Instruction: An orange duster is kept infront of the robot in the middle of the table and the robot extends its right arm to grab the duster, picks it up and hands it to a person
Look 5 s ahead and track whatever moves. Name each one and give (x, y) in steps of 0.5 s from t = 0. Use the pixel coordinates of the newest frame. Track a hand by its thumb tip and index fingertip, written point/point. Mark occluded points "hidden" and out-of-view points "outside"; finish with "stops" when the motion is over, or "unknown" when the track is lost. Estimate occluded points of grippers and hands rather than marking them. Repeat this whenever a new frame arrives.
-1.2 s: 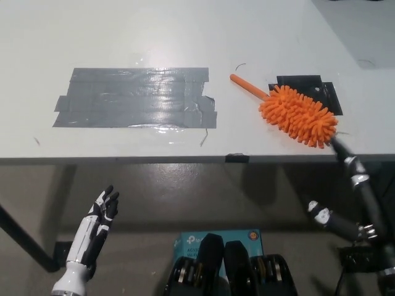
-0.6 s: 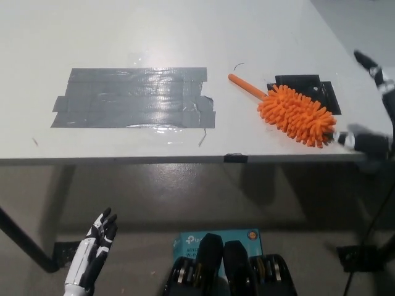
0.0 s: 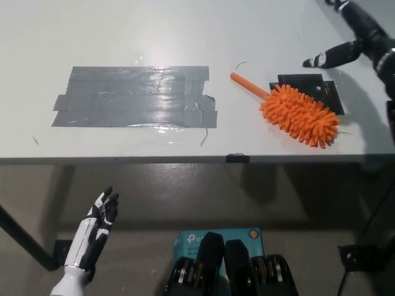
orange duster: (292, 112) (292, 112) (292, 112) (292, 109) (293, 101) (303, 95) (310, 83) (294, 73) (256, 65) (237, 62) hidden
left robot hand: (115, 207)/(110, 187) (117, 207)/(113, 187) (123, 202)/(118, 178) (127, 204)/(121, 179) (125, 216)/(119, 191) (125, 210)/(119, 186) (124, 217)/(118, 195) (125, 224)/(117, 202) (128, 227)/(117, 202) (130, 224)/(117, 196) (130, 225)/(117, 197)
right robot hand: (304, 64)/(325, 0) (289, 97)/(297, 40) (285, 103)/(291, 50) (287, 116)/(295, 72) (287, 117)/(301, 85) (296, 109)/(313, 86) (301, 92)/(323, 78) (285, 77)/(287, 71) (247, 66)/(233, 66) (229, 63)/(213, 64) (241, 73)/(222, 67)
human hand: outside outside outside outside outside outside outside (268, 15)/(255, 11) (248, 23)/(238, 18) (231, 29)/(224, 23) outside

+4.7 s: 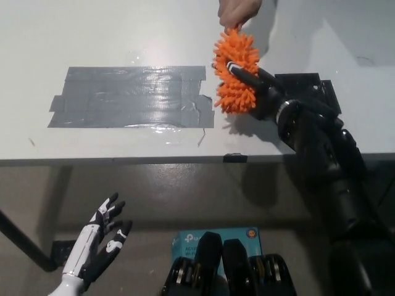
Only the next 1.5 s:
left robot hand: (130, 221)/(117, 193) (131, 227)/(117, 199) (128, 231)/(117, 205) (124, 231)/(116, 209)
right robot hand: (228, 63)/(213, 65) (249, 80)/(227, 67) (270, 136)/(262, 105) (282, 204)/(301, 160)

